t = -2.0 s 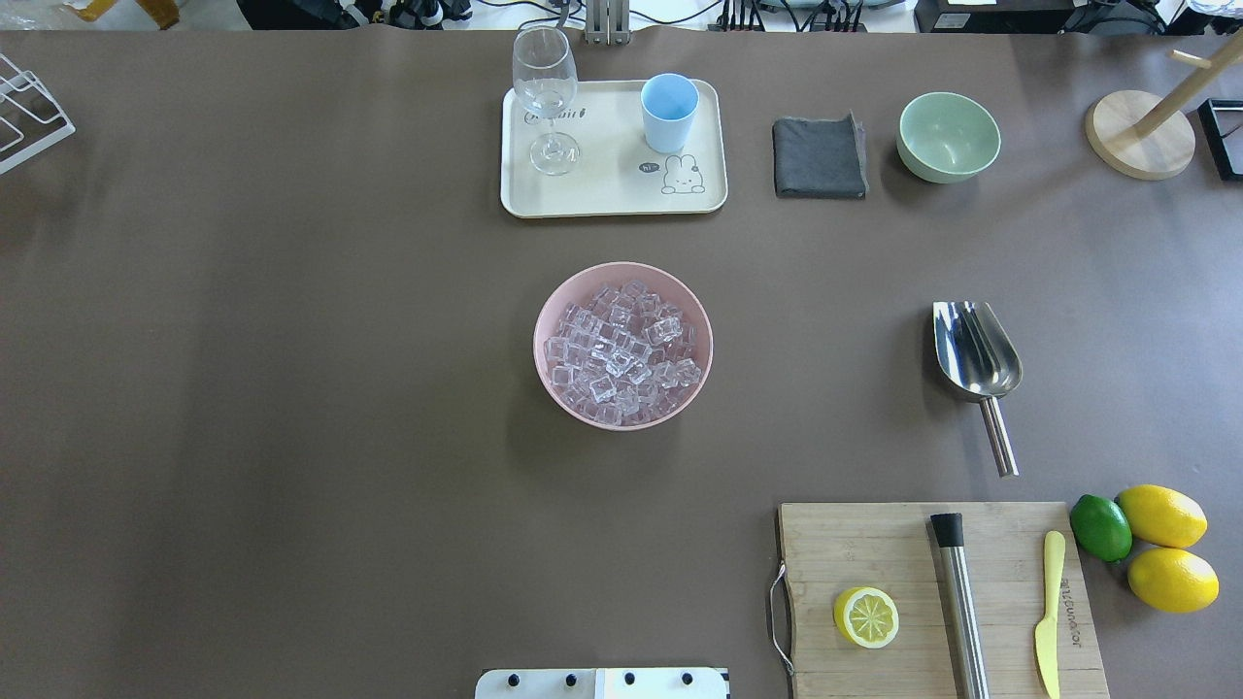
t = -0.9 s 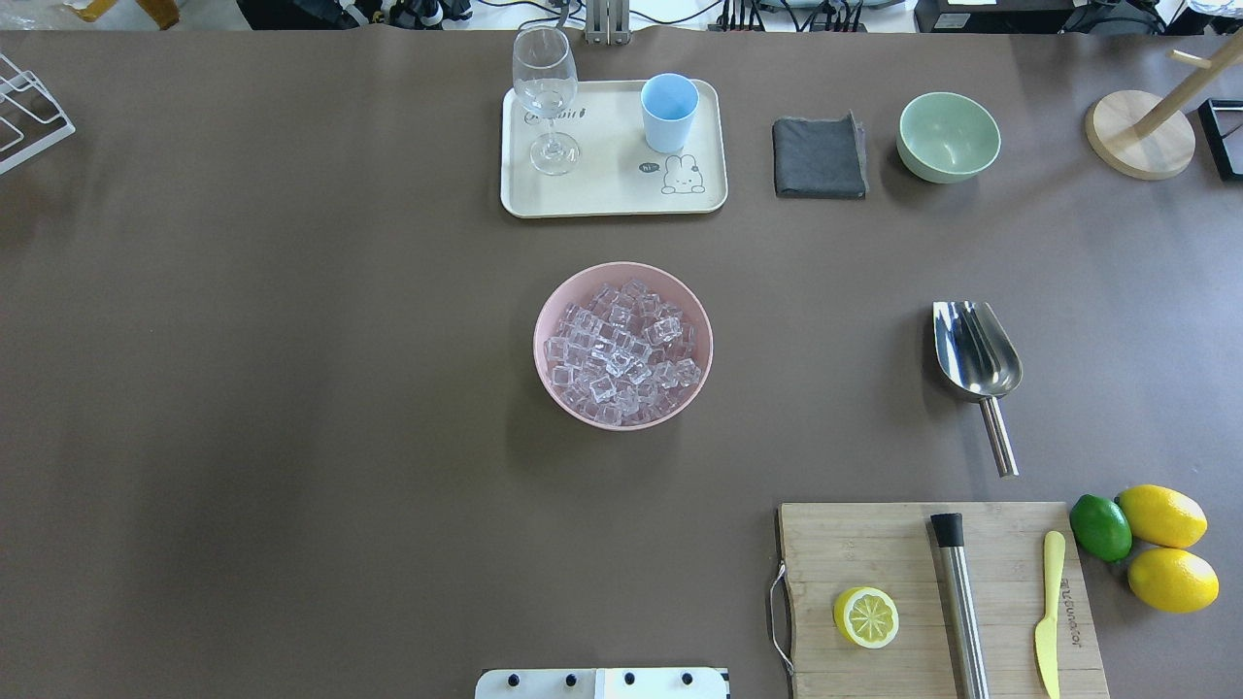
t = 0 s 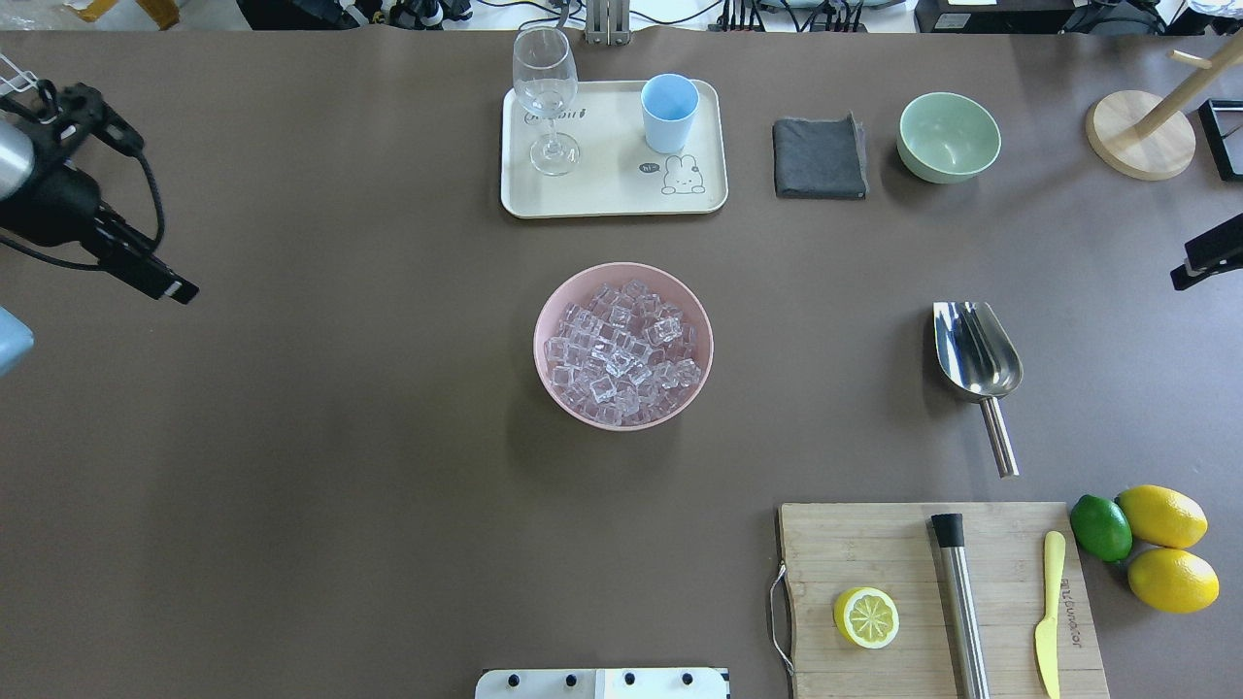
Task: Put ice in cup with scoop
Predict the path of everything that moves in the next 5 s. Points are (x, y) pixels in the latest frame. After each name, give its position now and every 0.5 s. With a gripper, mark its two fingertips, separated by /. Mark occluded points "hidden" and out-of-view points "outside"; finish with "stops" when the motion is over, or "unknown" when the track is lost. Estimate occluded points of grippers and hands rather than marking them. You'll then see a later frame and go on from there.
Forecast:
metal scoop: (979, 373) (979, 373) (979, 373) (979, 373) (979, 373) (975, 370) (987, 321) (973, 271) (942, 251) (913, 245) (884, 239)
robot's left gripper: (170, 254)/(209, 294) (313, 294)/(335, 345) (417, 300)/(434, 359) (478, 308)/(490, 370) (519, 315)/(523, 380) (534, 318)/(532, 384) (547, 318)/(548, 383) (561, 332)/(562, 398) stops
robot's right gripper: (1201, 274)/outside (1051, 331)/(1129, 336) (966, 411)/(1041, 411) (957, 435)/(1031, 432) (955, 452)/(1025, 447) (981, 453)/(1000, 452) (994, 422)/(1012, 421) (996, 359)/(1013, 357) (980, 322)/(995, 312) (980, 295)/(990, 278) (970, 281)/(975, 261)

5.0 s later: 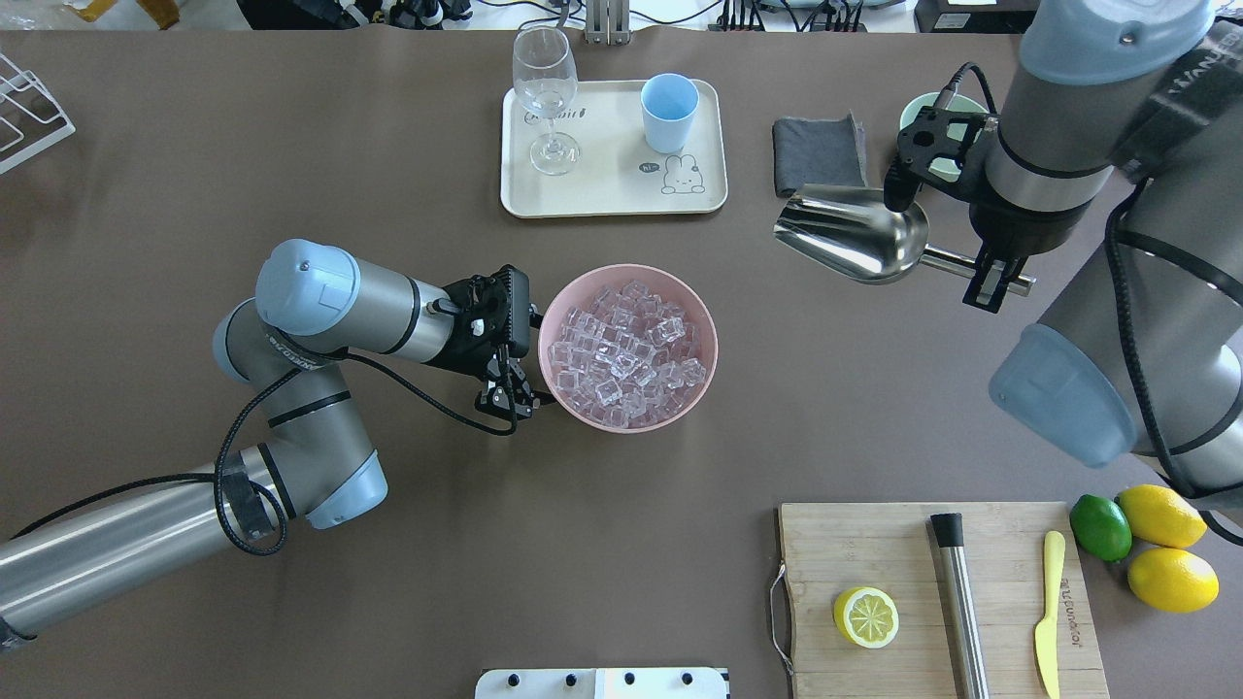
metal scoop: (882, 239) (829, 249) (785, 272) (756, 295) (741, 305) (716, 314) (692, 323) (679, 330) (670, 331) stops
small batch of clear ice cubes: (629, 334) (629, 334) hidden hidden hidden hidden hidden hidden (600, 315) stops
robot's right gripper: (970, 280)/(974, 260) (924, 280)/(923, 260) (885, 301)/(883, 283) (863, 307)/(863, 289) (852, 312)/(852, 294) (822, 318)/(823, 300) (795, 325)/(798, 307) (775, 339)/(779, 321) (768, 345)/(773, 328) stops

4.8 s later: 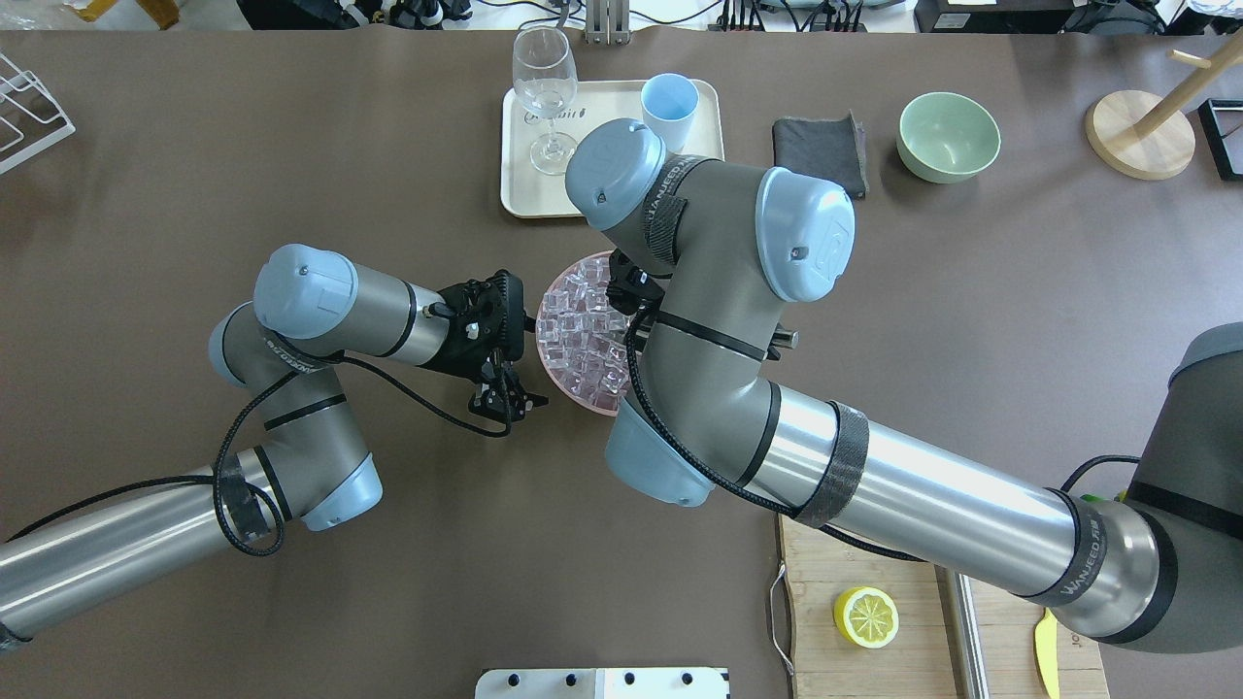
metal scoop: (664, 326) (662, 324) (659, 321) (658, 318) (657, 314) (659, 312) (662, 311) (657, 289) (678, 277) (726, 236) (787, 166)
small batch of clear ice cubes: (600, 309) (599, 305) (599, 302) (600, 298) (604, 290) (605, 287) (609, 284) (618, 265) (648, 262) (704, 231) (770, 167)
robot's left gripper: (553, 331)/(555, 396) (546, 319)/(549, 383) (558, 303)/(562, 367) (564, 305)/(569, 369) (562, 310)/(567, 372) (564, 310)/(569, 373) (563, 312)/(567, 374) (569, 309)/(573, 371) (570, 309)/(574, 371) (554, 298)/(557, 359) (436, 249)/(446, 309)
robot's right gripper: (771, 349)/(777, 332) (765, 349)/(772, 332) (758, 350)/(765, 333) (758, 352)/(765, 335) (753, 351)/(760, 334) (746, 355)/(754, 339) (755, 359)/(763, 343) (739, 353)/(749, 337) (762, 352)/(772, 338) (818, 293)/(831, 282) (858, 229)/(873, 222)

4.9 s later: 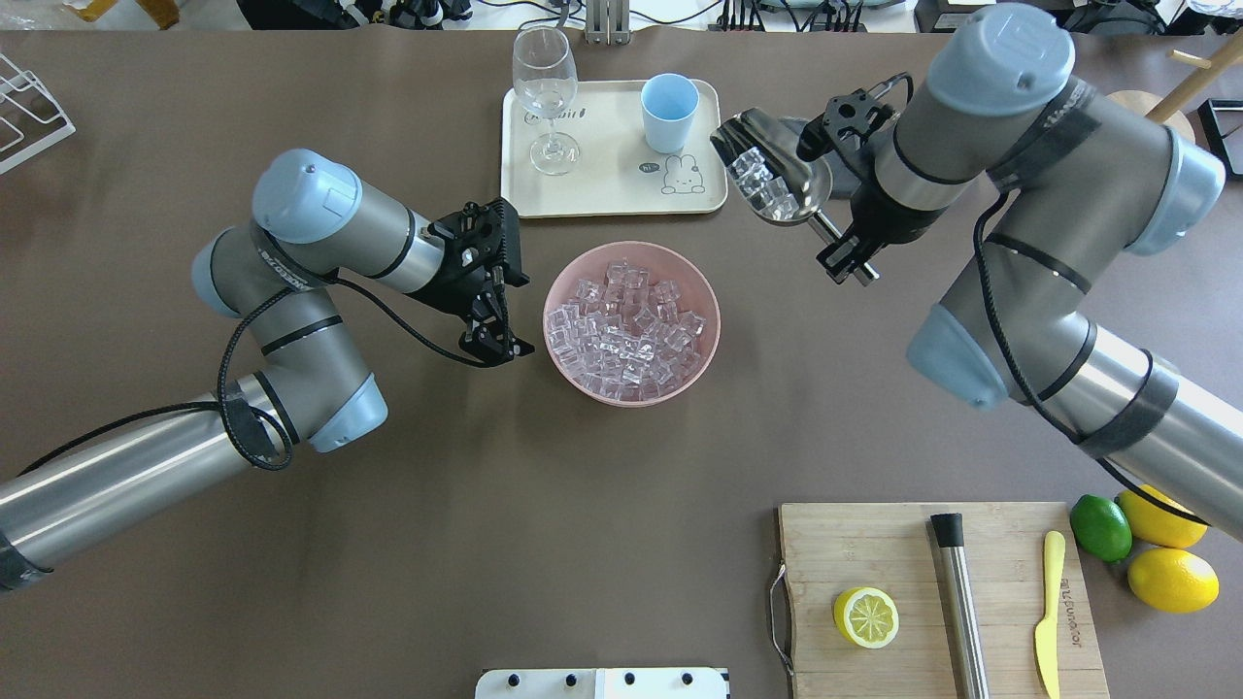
metal scoop: (781, 183) (799, 114) (776, 96) (755, 99) (748, 103) (740, 106) (734, 109) (736, 111) (746, 101) (767, 79) (808, 89)
small batch of clear ice cubes: (765, 184) (776, 111) (750, 89) hidden hidden hidden (694, 98) (683, 104) (668, 111) stops
robot's left gripper: (472, 261)/(479, 322) (266, 195)/(294, 250) (51, 162)/(101, 201) outside outside outside outside outside outside outside outside
robot's right gripper: (857, 236)/(872, 229) (837, 199)/(854, 193) (818, 170)/(834, 163) (806, 158)/(822, 150) (796, 158)/(812, 150) (783, 152)/(799, 144) (787, 149)/(802, 140) (794, 143)/(809, 134) (795, 133)/(810, 124) (843, 110)/(859, 100) (961, 164)/(979, 155)

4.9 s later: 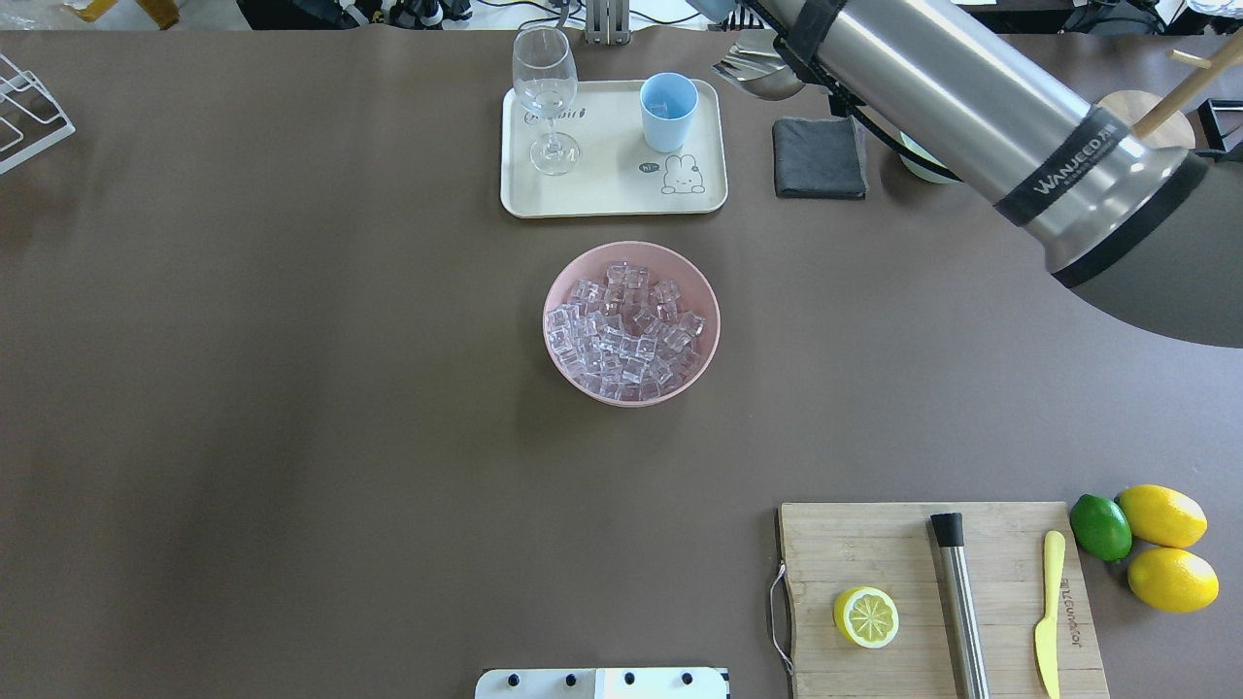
metal scoop: (779, 78) (925, 136) (1033, 207) (992, 276) (983, 296) (984, 327) (974, 343) (972, 348) (977, 351) stops
robot's right gripper: (937, 145)/(953, 136) (1054, 247)/(1074, 242) (1055, 299)/(1077, 297) (1010, 364)/(1031, 362) (999, 396)/(1019, 395) (1005, 421)/(1025, 420) (991, 428)/(1009, 427) (984, 435)/(1003, 434) (978, 437)/(1010, 436) (974, 391)/(1047, 391) (1104, 245)/(1195, 256)

